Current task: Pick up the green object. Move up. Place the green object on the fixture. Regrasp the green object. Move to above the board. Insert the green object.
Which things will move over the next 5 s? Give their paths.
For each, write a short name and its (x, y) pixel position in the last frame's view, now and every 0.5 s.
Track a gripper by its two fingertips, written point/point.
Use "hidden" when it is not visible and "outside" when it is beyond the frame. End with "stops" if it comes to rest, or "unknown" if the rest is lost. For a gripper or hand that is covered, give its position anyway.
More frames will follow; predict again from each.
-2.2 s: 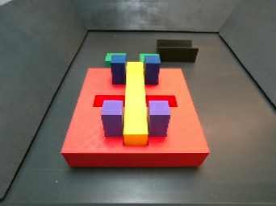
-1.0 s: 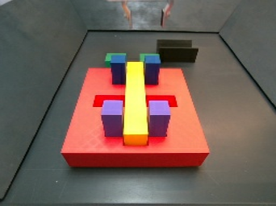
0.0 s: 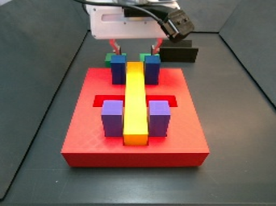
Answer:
green arch-shaped block: (132, 64) (132, 64) (132, 64) (132, 64) (132, 64) (132, 64) (131, 64) (132, 58) (135, 45) (151, 31) (170, 14)
gripper: (152, 60)/(122, 61) (150, 67)/(121, 68) (149, 71)/(120, 72) (148, 73)/(119, 74) (139, 75)/(126, 75) (140, 73)/(127, 73) (139, 74)/(126, 74) (140, 72)/(127, 73) (140, 57)/(126, 57) (159, 35)/(145, 36) (179, 13)/(164, 14)

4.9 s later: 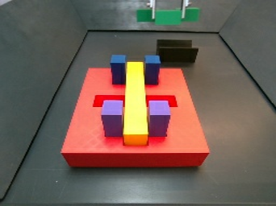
green arch-shaped block: (168, 16) (177, 11) (180, 21) (182, 36) (182, 42) (181, 42) stops
gripper: (176, 17)/(161, 17) (185, 9)/(170, 9) (189, 19)/(175, 20) (192, 33)/(179, 34) (191, 40)/(178, 41) (195, 40)/(172, 41) (201, 29)/(172, 30) (203, 30)/(173, 31) (206, 29)/(176, 30) (205, 28)/(175, 30) (202, 27)/(172, 30)

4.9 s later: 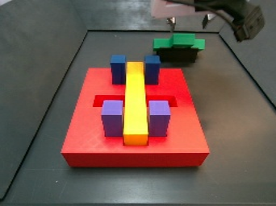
green arch-shaped block: (180, 43) (180, 43) (181, 43) (181, 43) (181, 42) (181, 42) (182, 41) (183, 39) (183, 37) hidden hidden
gripper: (203, 27)/(172, 29) (198, 37)/(170, 39) (200, 39)/(172, 42) (199, 39)/(171, 42) (197, 41)/(170, 43) (190, 41)/(178, 42) (191, 41)/(178, 42) (191, 40)/(179, 41) (195, 29)/(182, 30) outside outside

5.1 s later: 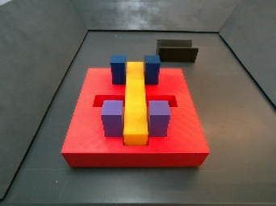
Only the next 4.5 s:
green arch-shaped block: hidden hidden hidden (146, 0) (158, 16) (153, 34) (144, 51) (135, 68) (135, 76) (135, 81)
gripper: outside outside outside outside outside (162, 20)/(136, 21) (154, 46)/(130, 47) (145, 55)/(123, 56) (147, 61)/(126, 63) (145, 71)/(124, 72)

